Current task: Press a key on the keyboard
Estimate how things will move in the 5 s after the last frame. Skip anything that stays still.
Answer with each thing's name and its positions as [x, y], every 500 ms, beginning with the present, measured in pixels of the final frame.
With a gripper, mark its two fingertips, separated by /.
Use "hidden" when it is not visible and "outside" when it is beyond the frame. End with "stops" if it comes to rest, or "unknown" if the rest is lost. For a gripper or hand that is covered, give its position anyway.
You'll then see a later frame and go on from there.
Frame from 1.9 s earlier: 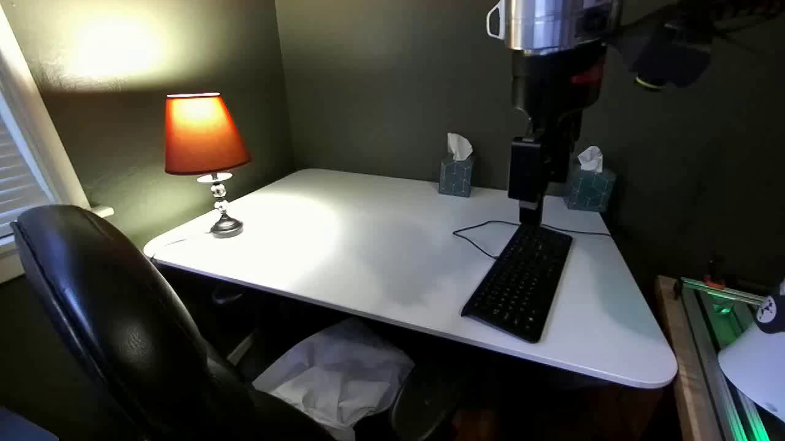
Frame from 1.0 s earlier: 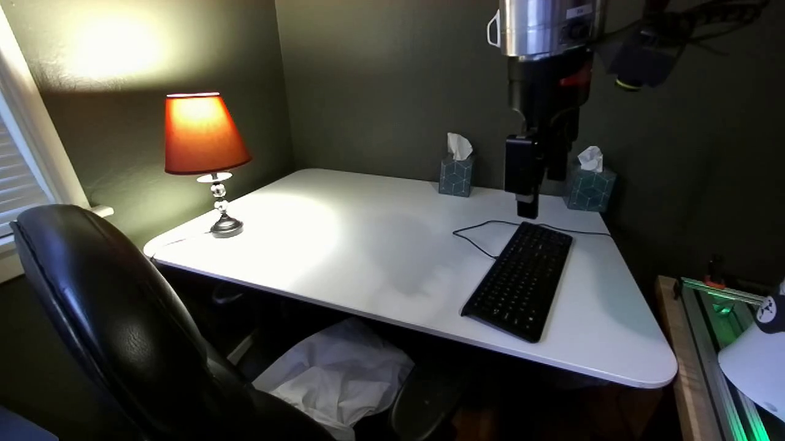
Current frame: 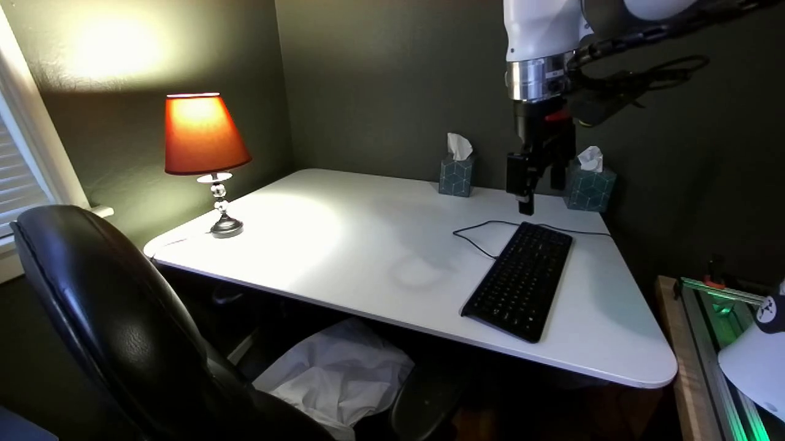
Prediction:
gripper: [556, 189]/[528, 212] [556, 190]/[528, 211] [556, 192]/[530, 213] [550, 197]/[533, 216] [536, 204]/[525, 223] [536, 219]/[529, 235] [531, 236]/[529, 240] [530, 238]/[530, 239] [524, 244]/[524, 244] [520, 252]/[520, 252] [516, 254]/[516, 255]

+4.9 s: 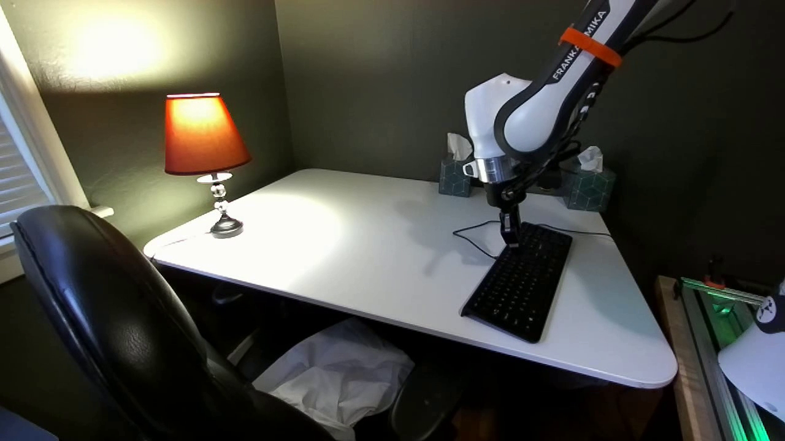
gripper: [517, 254]/[517, 254] [514, 257]/[514, 257] [512, 261]/[512, 261] [512, 264]/[512, 264] stops

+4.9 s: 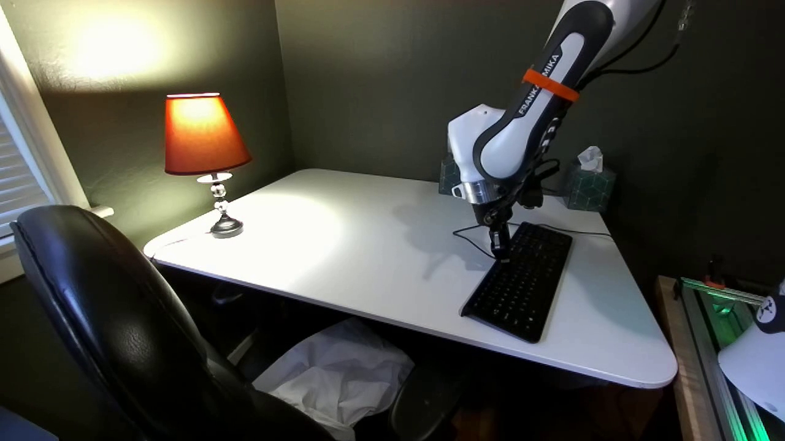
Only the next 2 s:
gripper: [509, 268]/[509, 269] [507, 265]/[507, 265] [506, 257]/[506, 264] [508, 244]/[506, 261] [513, 237]/[510, 256]

